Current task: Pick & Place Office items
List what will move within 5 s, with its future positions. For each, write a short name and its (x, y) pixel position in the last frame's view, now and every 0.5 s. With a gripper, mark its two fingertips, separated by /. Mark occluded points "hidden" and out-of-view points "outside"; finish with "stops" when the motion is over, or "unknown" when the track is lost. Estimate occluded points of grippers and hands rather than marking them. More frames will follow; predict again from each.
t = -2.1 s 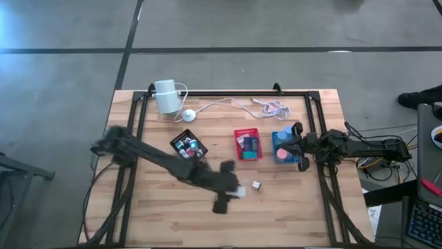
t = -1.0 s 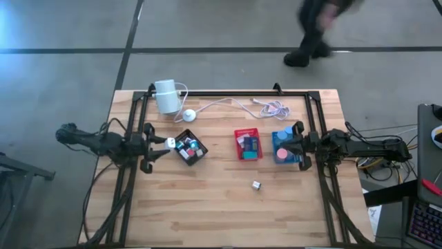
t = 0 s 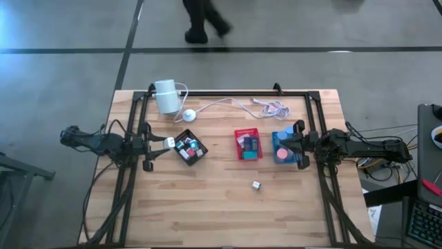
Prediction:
large white charger: (169, 143) (166, 137) (171, 129) (178, 129) (185, 135) (186, 138) (185, 140) (184, 141) stops
robot's left gripper: (169, 139)/(170, 148) (168, 137)/(169, 146) (164, 123)/(167, 132) (180, 123)/(184, 131) (188, 133)/(191, 140) (184, 136)/(187, 142) (182, 138)/(186, 144) (184, 134)/(190, 146) (193, 132)/(193, 139) (184, 138)/(184, 138) (177, 139)/(177, 139)

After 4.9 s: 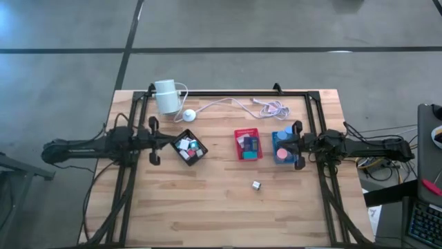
robot's right gripper: (276, 144)/(276, 144) (276, 143)/(276, 143) (276, 144)/(276, 144) (270, 159)/(270, 159) (257, 181)/(258, 176) (257, 189)/(259, 175) (258, 187)/(259, 173) (257, 183)/(258, 176) (257, 186)/(257, 176) (257, 187)/(255, 174) (255, 186)/(254, 181)

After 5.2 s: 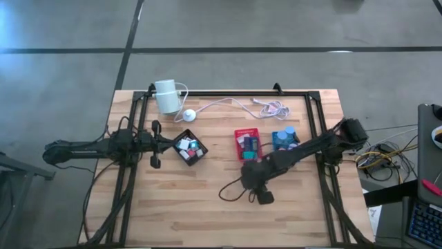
small white charger: hidden (262, 156) (278, 146) (283, 144) (285, 145) (289, 142) (276, 138) (261, 137) (259, 134) (256, 133) (252, 133)
robot's left gripper: (177, 142)/(177, 143) (177, 143)/(177, 143) (177, 142)/(177, 142) (177, 142)/(177, 142) (177, 142)/(177, 142) (177, 142)/(177, 142) (180, 136)/(180, 136) (210, 127)/(210, 130) (240, 133)/(237, 144) (255, 133)/(253, 142) (255, 128)/(253, 138)
robot's right gripper: (252, 192)/(250, 187) (254, 167)/(252, 162) (276, 148)/(274, 142) (282, 147)/(281, 141) (282, 149)/(281, 143) (283, 147)/(282, 141) (277, 141)/(276, 135) (257, 142)/(255, 136) (258, 139)/(255, 133) (257, 137)/(255, 132) (251, 138)/(249, 133)

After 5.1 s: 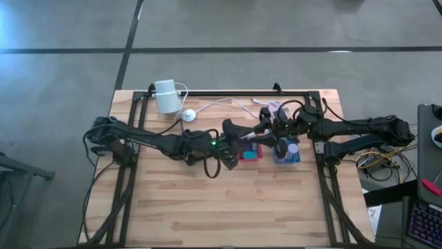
small white charger: (251, 133) (251, 132) (251, 129) (244, 127) (216, 126) (186, 131) (176, 135) (174, 135) (173, 133) (181, 147) hidden
robot's left gripper: (255, 128)/(253, 137) (253, 126)/(252, 134) (252, 125)/(251, 131) (247, 119)/(248, 126) (221, 120)/(222, 130) (185, 126)/(187, 134) (177, 133)/(178, 141) (176, 135)/(177, 142) (173, 127)/(176, 133) (183, 144)/(185, 151) (186, 147)/(188, 154)
robot's right gripper: (249, 139)/(247, 133) (249, 138)/(246, 133) (249, 139)/(247, 133) (258, 140)/(254, 129) (275, 137)/(274, 127) (284, 137)/(284, 135) (282, 140)/(282, 140) stops

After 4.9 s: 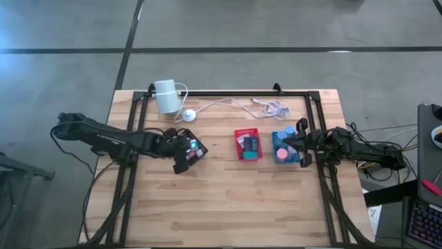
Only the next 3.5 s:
robot's left gripper: (186, 147)/(188, 154) (187, 146)/(190, 156) (187, 139)/(190, 151) (181, 146)/(181, 146) (174, 146)/(174, 146) stops

